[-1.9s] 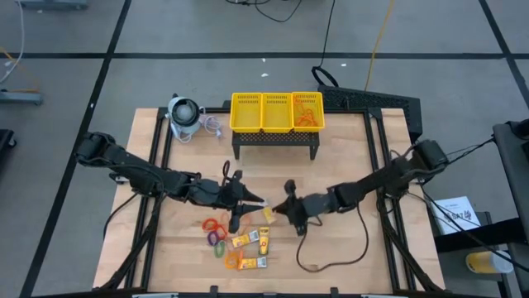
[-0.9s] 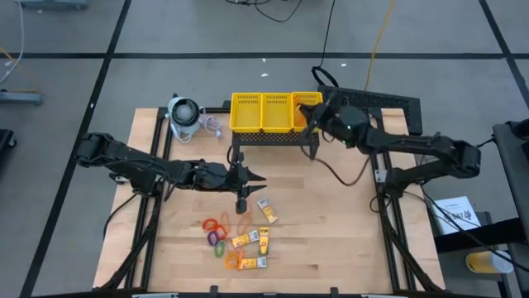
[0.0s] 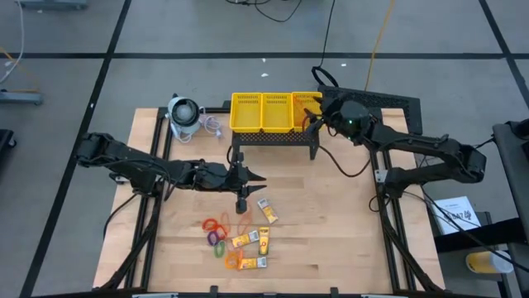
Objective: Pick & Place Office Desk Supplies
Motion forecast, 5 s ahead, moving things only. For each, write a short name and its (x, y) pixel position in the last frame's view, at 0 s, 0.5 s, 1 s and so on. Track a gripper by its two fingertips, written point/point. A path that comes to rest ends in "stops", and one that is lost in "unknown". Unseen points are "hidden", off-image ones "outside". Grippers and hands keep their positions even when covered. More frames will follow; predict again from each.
orange rubber band: (225, 221) (225, 221) (225, 221) (225, 221) (225, 221) (225, 221) (225, 221) (225, 221) (227, 218) (240, 204) (261, 186)
robot's left gripper: (266, 179)/(267, 185) (266, 179)/(267, 185) (266, 176)/(267, 182) (261, 178)/(262, 184) (245, 192)/(246, 197) (223, 213)/(224, 218) (223, 211)/(225, 216) (221, 212)/(223, 217) (223, 211)/(223, 211) (241, 192)/(241, 192) (267, 174)/(267, 174)
robot's right gripper: (305, 107)/(314, 98) (310, 109)/(319, 101) (312, 107)/(320, 99) (307, 116)/(313, 107) (312, 145)/(314, 134) (309, 162)/(309, 150) (309, 164)/(310, 152) (310, 164)/(310, 151) (310, 164)/(310, 151) (310, 163)/(310, 151) (305, 168)/(305, 156)

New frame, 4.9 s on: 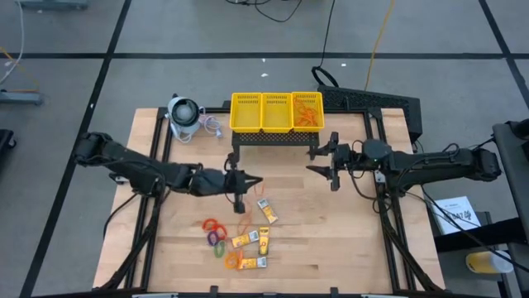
orange rubber band: (259, 188) (270, 176) (285, 177) (287, 175) (288, 173) (288, 170) (288, 167) (288, 157) (290, 129) (299, 106) (304, 110)
robot's left gripper: (264, 177)/(264, 177) (275, 168)/(275, 168) (288, 167)/(288, 167) (287, 166)/(287, 166) (287, 166)/(287, 167) (284, 157)/(286, 170) (271, 154)/(273, 173) (234, 144)/(236, 162) (217, 143)/(221, 158) stops
robot's right gripper: (307, 165)/(307, 153) (295, 175)/(295, 162) (289, 184)/(287, 171) (286, 177)/(285, 169) (286, 173)/(286, 173) (285, 172)/(285, 171) (285, 171)/(285, 171) (285, 163)/(285, 163) (282, 135)/(282, 135) (299, 104)/(299, 104) (301, 110)/(305, 105)

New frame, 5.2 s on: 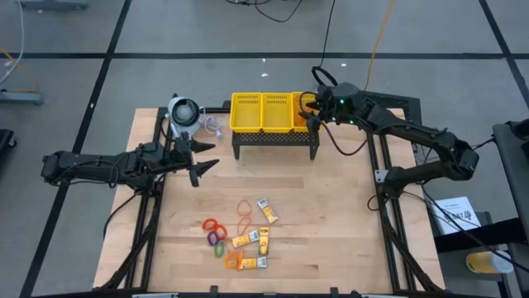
orange rubber band: (234, 256) (234, 256) (234, 256) (234, 256) (234, 256) (234, 256) (234, 256) (235, 257) (235, 255) (237, 235) (246, 219)
robot's left gripper: (216, 145)/(220, 159) (216, 146)/(220, 159) (223, 161)/(224, 173) (235, 192)/(234, 207) (233, 227)/(232, 243) (232, 247)/(232, 262) (232, 251)/(234, 266) (233, 252)/(233, 256) (231, 252)/(231, 252) (235, 236)/(235, 236) (245, 217)/(245, 217)
robot's right gripper: (300, 113)/(307, 105) (293, 156)/(290, 145) (301, 205)/(294, 194) (305, 199)/(299, 188) stops

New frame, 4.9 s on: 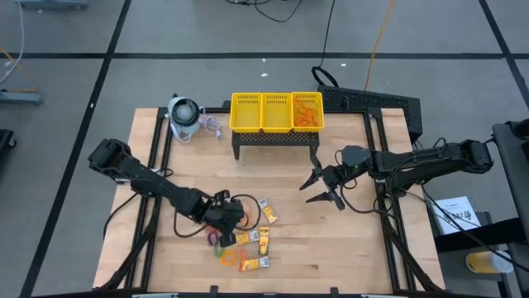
orange rubber band: (243, 221) (257, 211) (271, 198) (273, 196) (275, 195) (278, 192) (282, 183) (290, 153) (302, 112) (307, 110) (308, 115)
robot's left gripper: (241, 219)/(241, 219) (259, 205)/(259, 205) (275, 194)/(275, 194) (277, 194)/(277, 194) (277, 193)/(277, 193) (278, 187)/(278, 191) (271, 177)/(271, 190) (241, 162)/(242, 175) (228, 158)/(232, 169) stops
robot's right gripper: (306, 200)/(300, 189) (301, 193)/(297, 182) (288, 194)/(285, 183) (279, 195)/(276, 183) (276, 191)/(275, 187) (275, 186)/(275, 186) (278, 181)/(278, 181) (288, 146)/(288, 146) (301, 105)/(301, 105) (303, 108)/(307, 104) (310, 107)/(319, 99)

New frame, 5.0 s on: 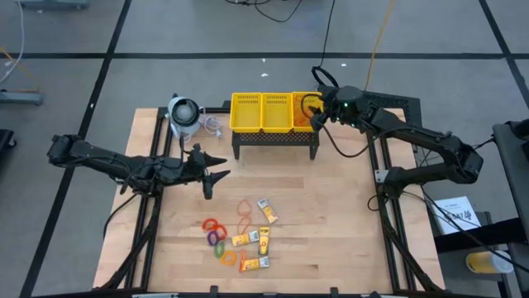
orange rubber band: (244, 208) (244, 208) (244, 208) (244, 208) (243, 206) (245, 202) (259, 191) (265, 184) stops
robot's left gripper: (228, 160)/(231, 171) (234, 179)/(235, 190) (241, 199)/(242, 209) (239, 196)/(241, 206) (239, 200)/(239, 201) (248, 194)/(248, 195) (265, 184)/(265, 184) (268, 174)/(269, 175) stops
robot's right gripper: (310, 107)/(319, 99) (301, 137)/(302, 127) (301, 173)/(297, 161) (298, 177)/(294, 165) (298, 178)/(295, 166) (299, 180)/(295, 168) (299, 179)/(295, 168) (286, 186)/(283, 174) (271, 187)/(269, 177) (269, 184)/(268, 178) (269, 181)/(268, 181)

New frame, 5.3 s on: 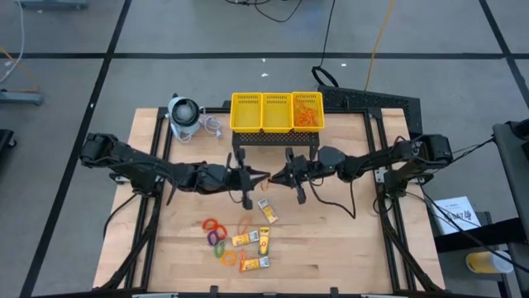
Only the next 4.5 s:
orange rubber band: (265, 183) (273, 182) (283, 161) (298, 132) (310, 113) (310, 114) (306, 116) stops
robot's left gripper: (270, 171)/(271, 173) (262, 160)/(265, 173) (241, 160)/(243, 168) (230, 159)/(232, 166) (230, 160)/(232, 167) (230, 160)/(232, 167) (230, 160)/(232, 167) (230, 160)/(233, 167) (231, 161)/(233, 167) (239, 185)/(240, 192)
robot's right gripper: (269, 181)/(269, 181) (269, 182)/(269, 182) (282, 161)/(282, 161) (300, 117)/(300, 117) (311, 107)/(311, 106) (309, 108)/(309, 108) (305, 112)/(309, 107) (302, 115)/(309, 108) (300, 122)/(305, 115) (291, 168)/(286, 156)

